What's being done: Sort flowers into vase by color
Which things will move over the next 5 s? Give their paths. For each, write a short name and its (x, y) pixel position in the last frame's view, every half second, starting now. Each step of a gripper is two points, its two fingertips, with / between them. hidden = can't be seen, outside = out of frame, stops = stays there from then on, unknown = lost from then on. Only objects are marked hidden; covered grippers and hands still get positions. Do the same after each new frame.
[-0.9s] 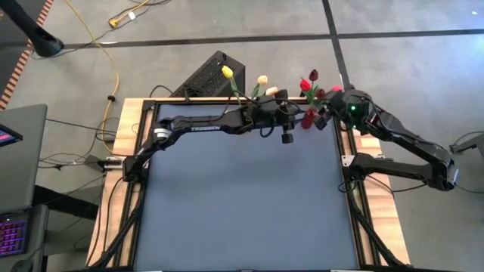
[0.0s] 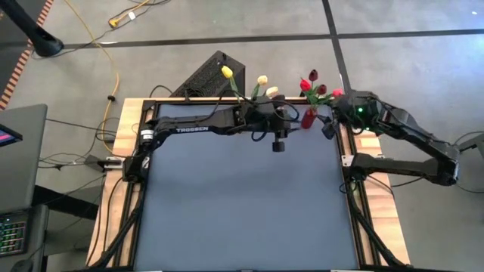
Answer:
robot's left gripper: (300, 122)/(300, 127) (287, 129)/(287, 135) (254, 127)/(253, 133) (231, 126)/(231, 129) (205, 132)/(205, 134) (197, 135)/(197, 136) (193, 132)/(194, 134) (191, 137)/(191, 138) (189, 135)/(189, 136) (191, 137)/(191, 138) (194, 146)/(194, 147)
robot's right gripper: (316, 115)/(325, 104) (313, 139)/(315, 126) (309, 142)/(308, 127) (301, 142)/(301, 129) (304, 142)/(304, 141) (309, 143)/(309, 143) (312, 133)/(312, 133) (308, 134)/(308, 133) (311, 123)/(312, 123) (313, 122)/(313, 122) (310, 129)/(311, 128)

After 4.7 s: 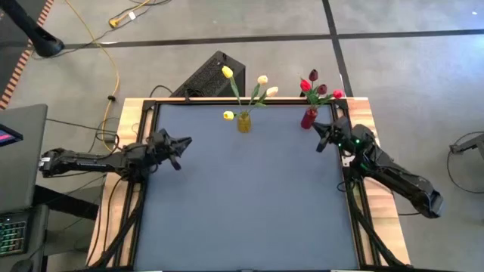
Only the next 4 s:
robot's left gripper: (192, 139)/(192, 140) (193, 150)/(193, 151) stops
robot's right gripper: (312, 123)/(313, 123) (309, 132)/(310, 131) stops

